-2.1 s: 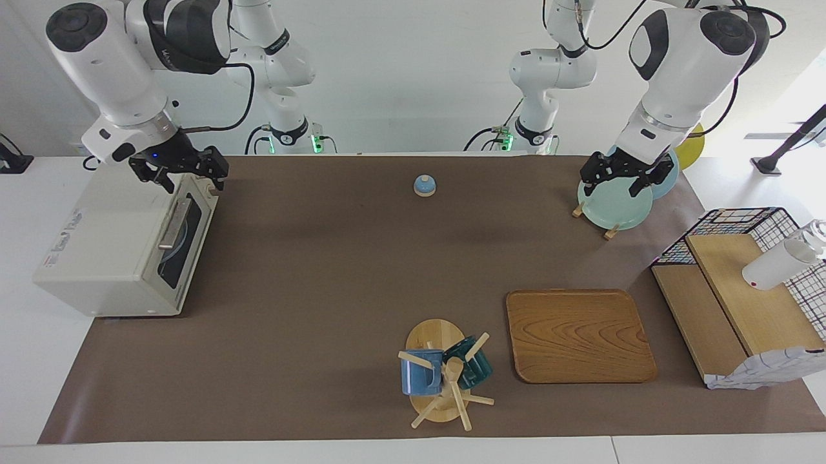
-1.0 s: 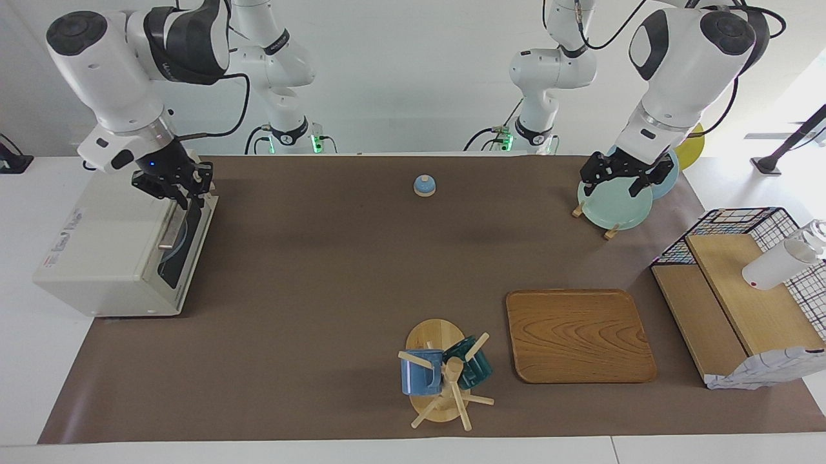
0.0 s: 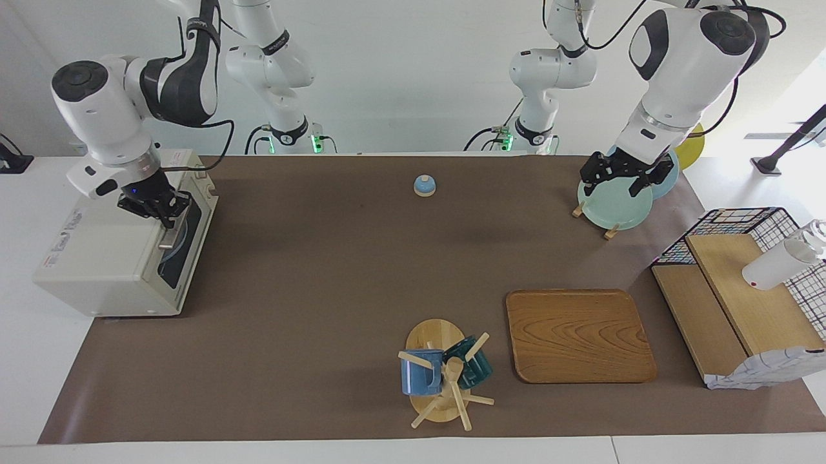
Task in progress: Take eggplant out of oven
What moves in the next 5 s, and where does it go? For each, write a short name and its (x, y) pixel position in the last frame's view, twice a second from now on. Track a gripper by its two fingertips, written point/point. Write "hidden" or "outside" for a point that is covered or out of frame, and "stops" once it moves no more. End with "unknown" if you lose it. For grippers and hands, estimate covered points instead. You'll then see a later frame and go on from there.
oven door: (182, 245) (182, 245) (183, 245) (192, 245) (209, 249) (219, 254) (224, 258) stops
robot's right gripper: (169, 225)/(169, 225) (169, 226)/(169, 226) (173, 228)/(174, 228) (197, 235)/(197, 235) (235, 251)/(235, 251) (249, 260)/(249, 260) (260, 271)/(260, 271) (269, 273)/(270, 273) (284, 260)/(288, 259) (224, 238)/(243, 240) (216, 238)/(233, 240)

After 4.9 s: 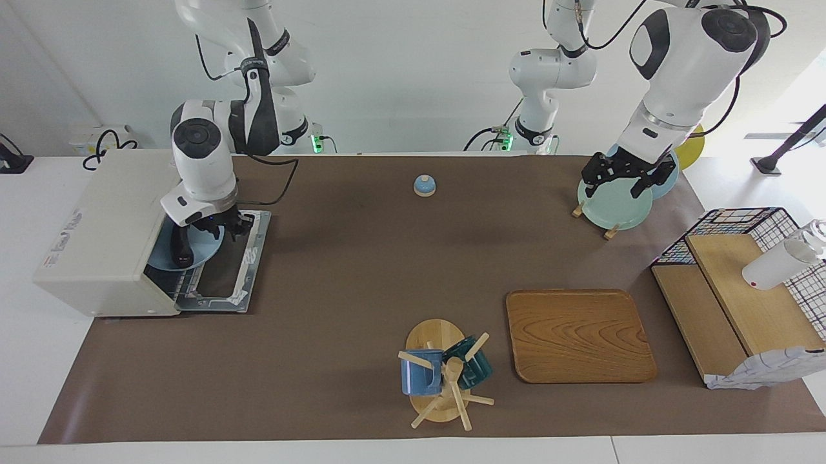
light blue plate: (179, 238) (180, 238) (186, 238) (213, 237) (295, 232) (377, 232) (408, 238) (422, 242) stops
dark purple eggplant: (182, 240) (182, 240) (186, 240) (212, 237) (280, 238) (364, 237) (395, 243) (409, 246) stops
robot's left gripper: (591, 194)/(634, 194) (588, 194)/(630, 195) (582, 193)/(624, 195) (579, 193)/(620, 195) (579, 193)/(620, 195) (586, 195)/(627, 196) (589, 195)/(631, 197) (589, 196)/(631, 198) (589, 196)/(631, 198) (567, 209)/(608, 210) (484, 257)/(521, 254)
robot's right gripper: (217, 237)/(234, 239) (215, 241)/(229, 243) (222, 239)/(223, 239) (251, 230)/(252, 230) (337, 225)/(338, 225) (415, 234)/(416, 234) (440, 234)/(441, 234) (451, 239)/(460, 239) (411, 236)/(428, 236) (327, 248)/(330, 248) (288, 256)/(288, 256)

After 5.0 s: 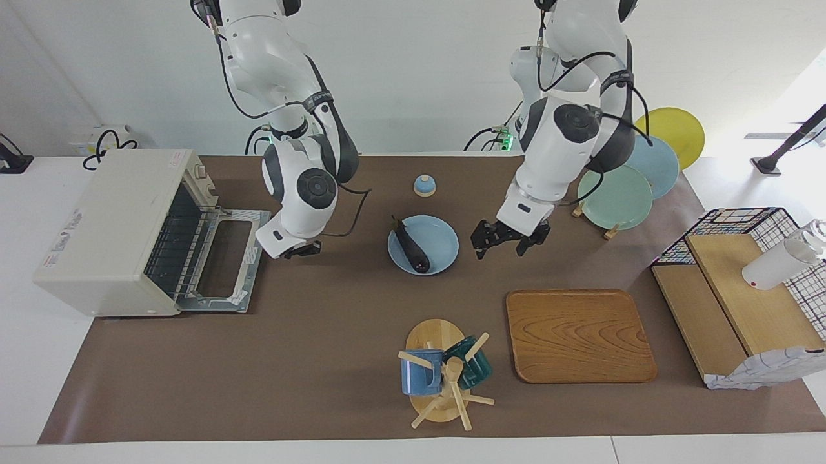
oven door: (226, 260) (226, 260) (226, 260) (226, 260) (225, 259) (212, 251) (193, 246) (184, 245) stops
dark purple eggplant: (410, 247) (410, 247) (410, 247) (410, 247) (410, 247) (414, 246) (418, 246) (428, 245) (486, 260) (538, 291) (560, 316)
robot's left gripper: (482, 258)/(519, 255) (421, 272)/(455, 267) (413, 267)/(446, 263) (409, 265)/(441, 261) (406, 262)/(435, 259) (409, 262)/(433, 259) (413, 262)/(429, 260) (419, 261)/(435, 259) (481, 277)/(499, 275) (535, 311)/(554, 310) (561, 336)/(579, 336)
robot's right gripper: (287, 256)/(287, 256) (273, 262)/(273, 262) (268, 261)/(268, 261) (262, 262)/(262, 262) (260, 260)/(261, 260) (240, 242)/(240, 242) (204, 227)/(205, 227) (178, 219)/(178, 219) (187, 197)/(190, 197) (197, 196)/(228, 193) (199, 192)/(244, 188)

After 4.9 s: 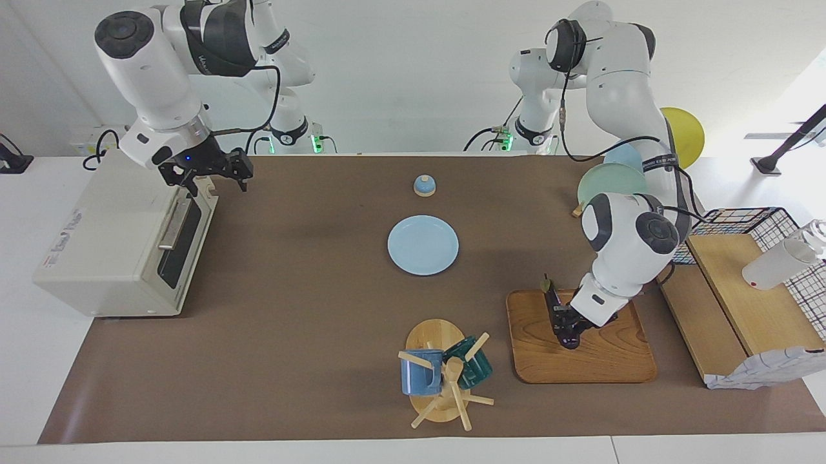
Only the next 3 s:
dark purple eggplant: (560, 314) (559, 320) (550, 325) stops
robot's left gripper: (558, 333)/(576, 333) (557, 336)/(576, 337) (557, 330)/(595, 333) (582, 283)/(622, 282) (595, 217)/(637, 216) (586, 175)/(626, 174) (593, 180)/(634, 177)
robot's right gripper: (195, 193)/(241, 188) (193, 194)/(239, 191) (193, 189)/(238, 186) (191, 186)/(237, 184) (179, 185)/(225, 184) stops

